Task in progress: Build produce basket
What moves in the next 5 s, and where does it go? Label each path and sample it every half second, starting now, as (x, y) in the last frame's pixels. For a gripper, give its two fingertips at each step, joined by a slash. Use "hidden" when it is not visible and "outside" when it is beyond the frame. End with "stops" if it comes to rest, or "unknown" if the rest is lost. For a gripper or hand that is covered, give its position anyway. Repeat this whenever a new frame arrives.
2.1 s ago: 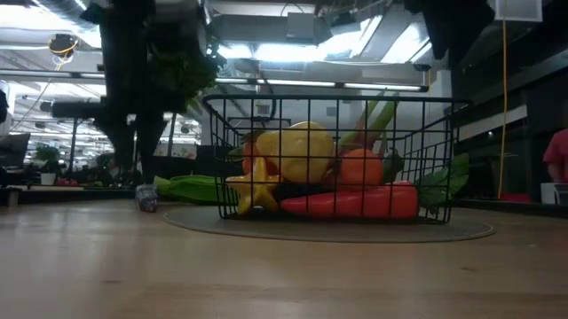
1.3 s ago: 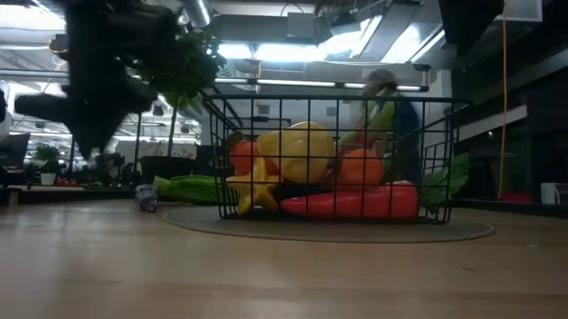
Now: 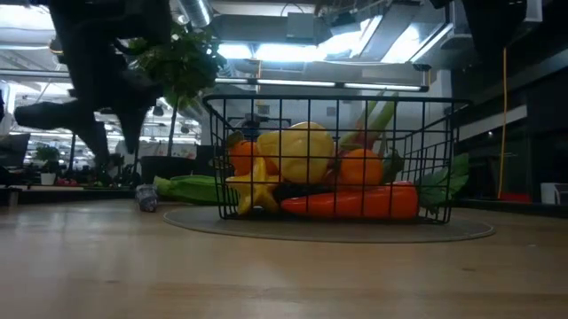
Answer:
dark purple eggplant: (146, 198) (146, 198) (146, 198) (148, 198) (145, 198) (119, 196) (105, 164) (162, 65) (251, 55) (283, 86) (280, 133)
robot's left gripper: (133, 153)/(110, 163) (156, 168)/(133, 179) (154, 187)/(131, 198) (157, 188)/(132, 198) (163, 201)/(135, 209) (132, 206)/(119, 211) (124, 177)/(121, 179) (154, 87)/(152, 88) (281, 35)/(282, 33) (324, 73)/(325, 71) (314, 71)/(317, 66)
robot's right gripper: (481, 61)/(487, 70) (492, 55)/(493, 66) stops

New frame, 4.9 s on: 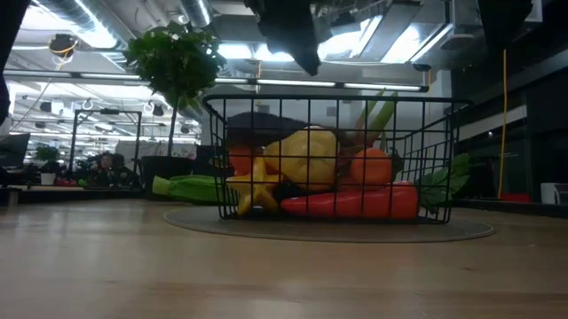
corn in green husk: (224, 190) (224, 190) (224, 190) (224, 190) (225, 188) (229, 188) (227, 189) (227, 189) (225, 188) (270, 104) (318, 57)
robot's left gripper: (318, 74)/(320, 67) (259, 47)/(262, 46) (206, 97)/(204, 95) (179, 156)/(178, 155) (171, 188)/(169, 190) (163, 201)/(160, 204) (160, 202)/(162, 206) (175, 201)/(177, 206) (175, 198)/(175, 199) (212, 119)/(213, 119) (233, 90)/(232, 89)
robot's right gripper: (491, 51)/(491, 64) (490, 51)/(491, 64) (490, 51)/(491, 64) (490, 51)/(491, 64) (489, 51)/(490, 64) (487, 50)/(488, 64) (486, 50)/(488, 64) (486, 49)/(487, 64) (480, 51)/(482, 64) (480, 51)/(482, 64) (470, 53)/(477, 64)

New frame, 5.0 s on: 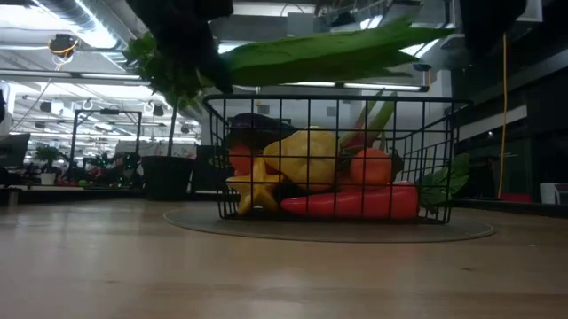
corn in green husk: (318, 57) (334, 51) (335, 58) (335, 58) (337, 62) (352, 62) (352, 79) (352, 95) (351, 112) (350, 114) (349, 116)
robot's left gripper: (233, 90)/(232, 89) (246, 83)/(245, 81) (245, 87)/(244, 86) (244, 86)/(243, 85) (244, 85)/(243, 83) (258, 80)/(258, 78) (265, 107)/(264, 101) (262, 93)/(261, 85) (264, 72)/(263, 61) (272, 106)/(271, 99) (274, 125)/(273, 120)
robot's right gripper: (470, 53)/(477, 64) (414, 34)/(434, 35) outside/(391, 14) (364, 34)/(357, 46) (356, 58)/(351, 68) (373, 67)/(373, 68) (381, 95)/(381, 95) (384, 131)/(384, 131) (385, 132)/(385, 132) (372, 129)/(372, 129) (375, 130)/(375, 130)

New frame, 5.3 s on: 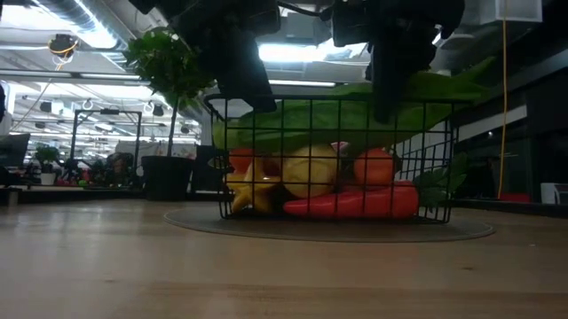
corn in green husk: (348, 118) (348, 105) (352, 102) (358, 106) (356, 103) (353, 100) (353, 102) (352, 104) (347, 109) (343, 115) (343, 117)
robot's left gripper: (274, 125)/(273, 120) (273, 127)/(273, 123) (284, 72)/(285, 65) (283, 48)/(285, 42) (280, 51)/(281, 46) (279, 52)/(280, 47) (279, 53)/(280, 48) (216, 10)/(213, 6) outside (134, 32)/(131, 27) (135, 32)/(133, 27)
robot's right gripper: (375, 127)/(373, 130) (371, 71)/(369, 83) (387, 99)/(385, 103) (406, 135)/(404, 133) (386, 60)/(385, 66) (370, 20)/(373, 28) outside/(368, 10) (369, 60)/(371, 66) (368, 84)/(372, 87) (367, 126)/(372, 124) (372, 129)/(376, 128)

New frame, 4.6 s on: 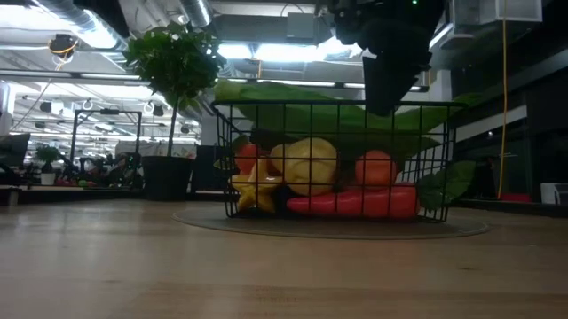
robot's left gripper: (134, 32)/(131, 28) (135, 32)/(133, 27) (123, 51)/(123, 46) (133, 74)/(126, 64) (152, 82)/(141, 71) (158, 113)/(151, 103) (160, 118)/(154, 110) (157, 127)/(152, 119) (156, 128)/(151, 120) (156, 129)/(151, 121) (160, 124)/(157, 118)
robot's right gripper: (367, 127)/(372, 126) (372, 129)/(376, 128) (369, 121)/(373, 121) (376, 121)/(380, 120) (369, 118)/(373, 115) (355, 102)/(360, 102) (302, 86)/(309, 89) (301, 137)/(308, 134) (303, 123)/(309, 121) (311, 94)/(318, 93) (319, 40)/(325, 41)

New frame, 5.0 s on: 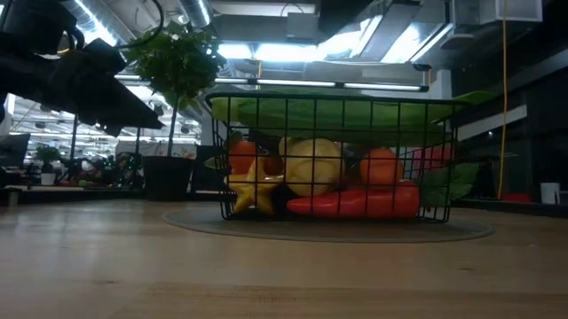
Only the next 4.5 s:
robot's left gripper: (160, 124)/(157, 118) (154, 126)/(146, 119) (150, 132)/(141, 128) (150, 126)/(142, 122) (151, 87)/(143, 79) stops
robot's right gripper: (319, 40)/(325, 41) (356, 39)/(360, 42) (386, 32)/(393, 36) (381, 27)/(389, 33) (379, 30)/(388, 35) (393, 35)/(401, 32) (435, 23)/(428, 38) (455, 33)/(433, 53) (462, 98)/(441, 114) (461, 111)/(444, 122)

